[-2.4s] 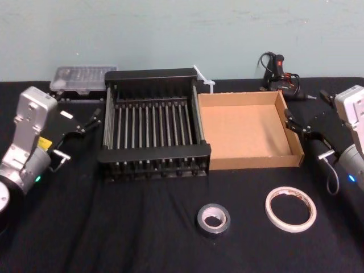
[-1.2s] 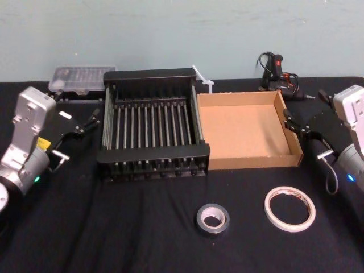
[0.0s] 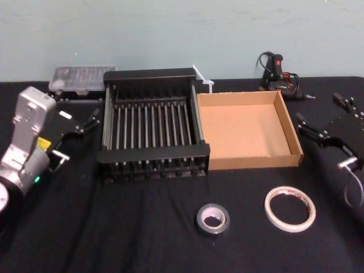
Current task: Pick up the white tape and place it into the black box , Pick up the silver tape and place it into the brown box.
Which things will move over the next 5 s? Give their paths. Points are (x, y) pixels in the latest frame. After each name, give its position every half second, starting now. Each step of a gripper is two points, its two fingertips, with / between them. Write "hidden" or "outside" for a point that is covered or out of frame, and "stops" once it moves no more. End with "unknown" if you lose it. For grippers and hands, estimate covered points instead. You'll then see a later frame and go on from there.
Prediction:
robot's right gripper: (301, 114)/(336, 98) (308, 143)/(342, 127) (300, 173)/(331, 157) (292, 189)/(321, 175) (288, 198)/(316, 184) (286, 202)/(313, 186) (286, 202)/(313, 186) (286, 202)/(314, 187) (286, 202)/(314, 187) (289, 200)/(310, 188) (296, 197)/(304, 192)

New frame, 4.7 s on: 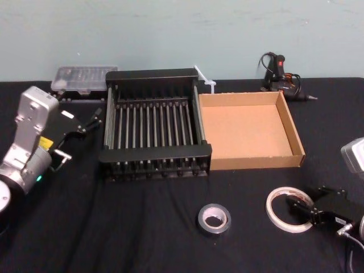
white tape roll: (291, 210) (286, 210) (286, 210) (282, 197) (277, 183) (266, 162) (253, 139) (239, 116) (215, 112) (193, 109) (181, 108)
robot's right gripper: (291, 199)/(308, 189) (300, 196)/(303, 194) (300, 196)/(303, 194) (299, 192)/(302, 190) (294, 171)/(297, 169) (281, 146)/(284, 144) (270, 121)/(273, 119) (254, 102)/(257, 100) (227, 94)/(230, 92) (202, 92)/(204, 90) (188, 92)/(190, 89)

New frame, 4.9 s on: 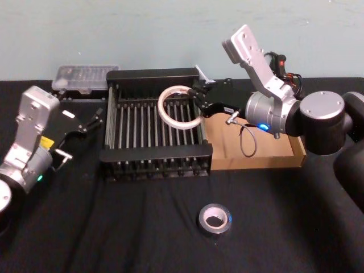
white tape roll: (181, 107) (177, 108) (172, 133) stops
robot's right gripper: (190, 91)/(193, 89) (186, 92)/(188, 90) (184, 93)/(190, 88) (177, 98)/(194, 83) (175, 101)/(198, 80) (181, 97)/(205, 77) (204, 103)/(229, 82) (224, 140)/(248, 117) (221, 179)/(241, 154) (215, 204)/(233, 176) (213, 215)/(229, 187)

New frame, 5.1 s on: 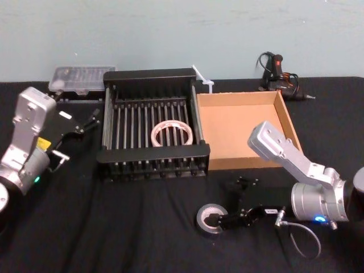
silver tape roll: (213, 220) (213, 220) (213, 220) (215, 219) (217, 218) (219, 216) (221, 209) (232, 177) (246, 144) (251, 132) (252, 132)
robot's right gripper: (213, 216)/(229, 188) (211, 217)/(227, 189) (211, 216)/(227, 189) (211, 216)/(227, 189) (214, 210)/(223, 195) (219, 204)/(222, 200) (219, 201)/(222, 196) (234, 165)/(238, 161) (250, 132)/(254, 129) (256, 121)/(261, 119) (257, 121)/(262, 118)

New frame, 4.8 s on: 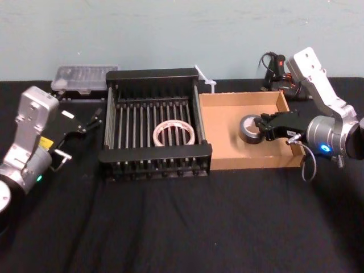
silver tape roll: (253, 129) (251, 137) (250, 141) stops
robot's right gripper: (258, 121)/(262, 118) (257, 121)/(262, 118) (251, 123)/(265, 116) (246, 127)/(271, 113) (247, 124)/(273, 109) (275, 98)/(308, 83) (294, 113)/(330, 97) (294, 121)/(330, 107) stops

